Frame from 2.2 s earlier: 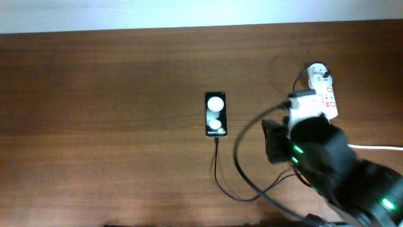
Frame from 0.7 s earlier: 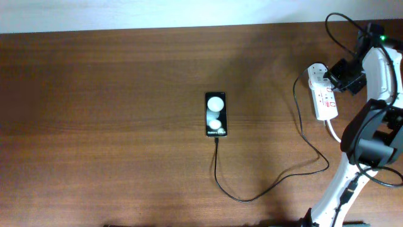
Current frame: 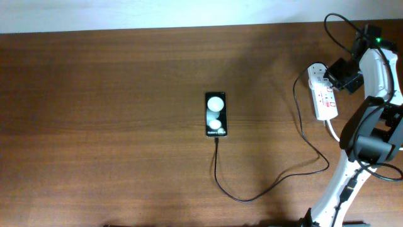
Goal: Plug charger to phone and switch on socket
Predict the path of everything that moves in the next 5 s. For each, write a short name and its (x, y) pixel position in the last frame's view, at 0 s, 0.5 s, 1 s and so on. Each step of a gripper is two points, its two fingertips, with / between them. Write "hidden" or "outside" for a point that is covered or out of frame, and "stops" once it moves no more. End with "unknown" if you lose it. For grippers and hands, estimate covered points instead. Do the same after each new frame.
robot's left gripper: outside (53, 179)/(99, 173) (91, 149)/(127, 144) (106, 168)/(138, 163) (108, 179)/(140, 174) stops
robot's right gripper: (332, 87)/(332, 87) (336, 92)/(336, 92) (336, 92)/(336, 93) (336, 92)/(336, 92) (330, 86)/(330, 86) (336, 86)/(337, 86) (331, 88)/(332, 88) (335, 94)/(335, 94) (330, 88)/(330, 89) (327, 92)/(328, 92) (330, 88)/(330, 88)

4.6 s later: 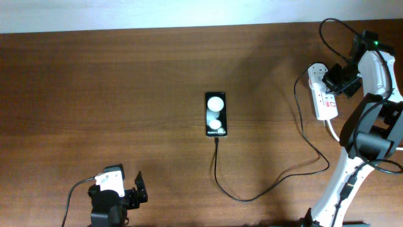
robot's right gripper: (327, 92)/(327, 92) (333, 86)/(333, 86) (331, 87)/(331, 87) (331, 88)/(331, 88) (330, 89)/(330, 89) (323, 92)/(323, 92) (358, 54)/(358, 54) (390, 31)/(390, 31) (378, 119)/(378, 119) outside outside

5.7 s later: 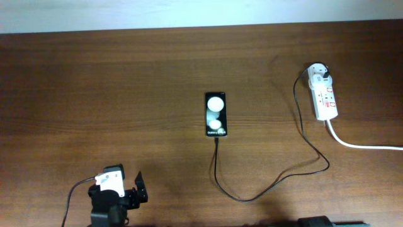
robot's right gripper: outside outside outside (318, 125)/(349, 130) (299, 135)/(327, 145) (299, 136)/(327, 145) (301, 132)/(329, 140) (298, 133)/(327, 140) (294, 134)/(325, 138) stops

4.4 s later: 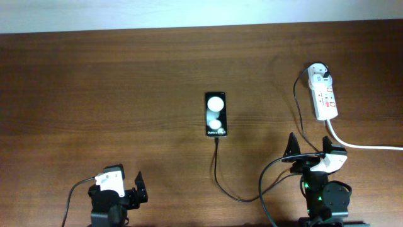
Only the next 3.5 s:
robot's left gripper: (108, 179)/(140, 174) (108, 179)/(140, 174) (105, 151)/(138, 148) (110, 139)/(145, 143) stops

